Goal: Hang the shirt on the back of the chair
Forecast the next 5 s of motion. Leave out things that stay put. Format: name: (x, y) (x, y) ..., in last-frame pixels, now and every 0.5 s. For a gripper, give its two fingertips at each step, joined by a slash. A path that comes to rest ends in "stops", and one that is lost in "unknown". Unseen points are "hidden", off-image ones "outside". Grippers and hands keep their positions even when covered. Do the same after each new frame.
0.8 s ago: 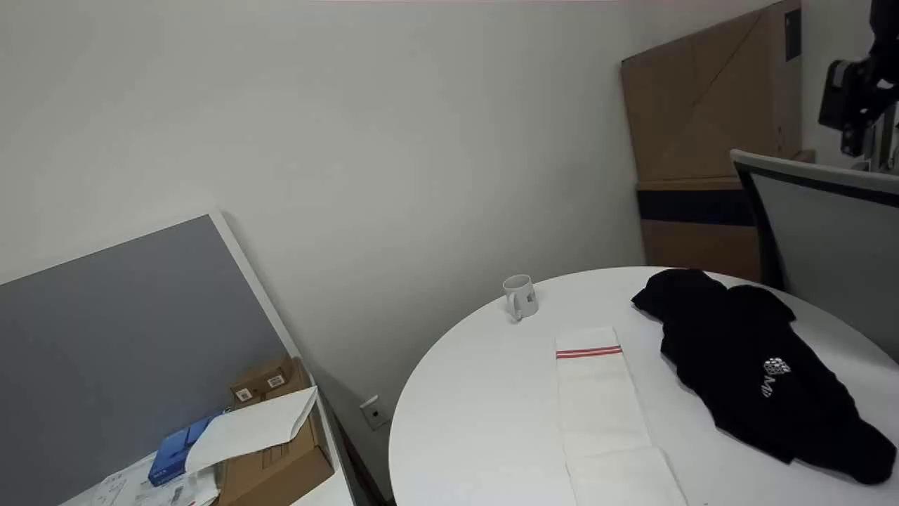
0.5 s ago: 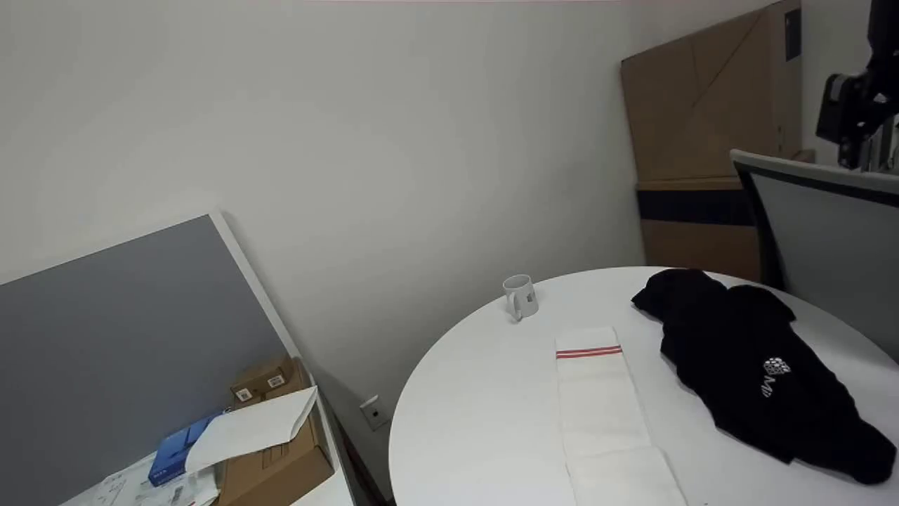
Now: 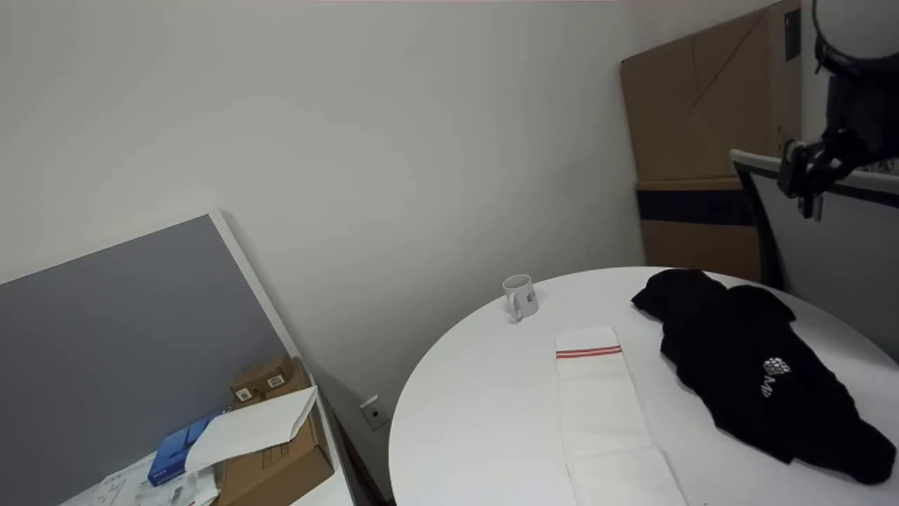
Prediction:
black shirt: (756, 371) (756, 371) (756, 371) (756, 371) (756, 371) (756, 371) (758, 363) (759, 337) (757, 301) (755, 266) (774, 219)
gripper: outside/(816, 215) outside/(809, 289) (896, 325)/(799, 333) (895, 380)/(798, 381) (866, 396)/(781, 396) (838, 423)/(788, 422) (803, 391)/(799, 391) (825, 333)/(821, 333) (796, 232)/(792, 233) (742, 115)/(738, 117) (755, 44)/(752, 46)

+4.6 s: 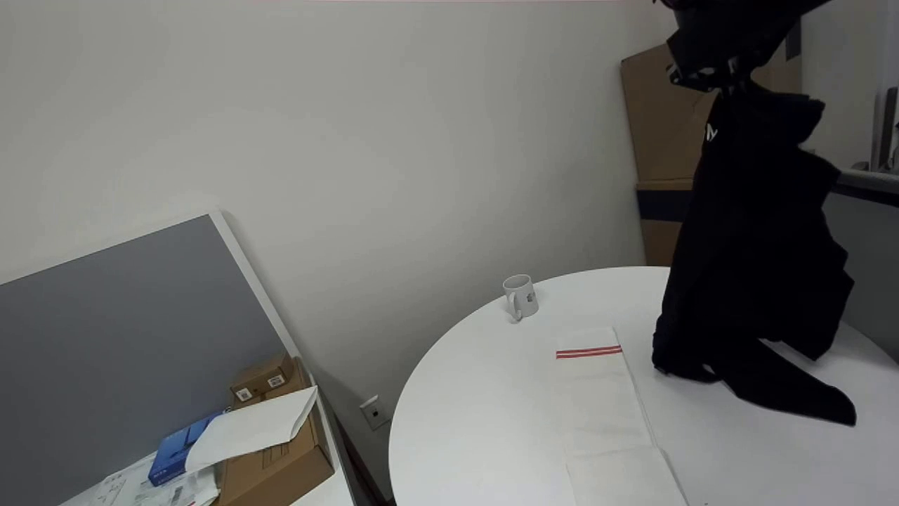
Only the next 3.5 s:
black shirt: (754, 259) (779, 209) (803, 160) (811, 167) (796, 210) (784, 232) stops
gripper: (738, 98)/(735, 100) (767, 32)/(764, 34) outside outside outside outside (806, 68)/(742, 108) (725, 189)/(665, 212)

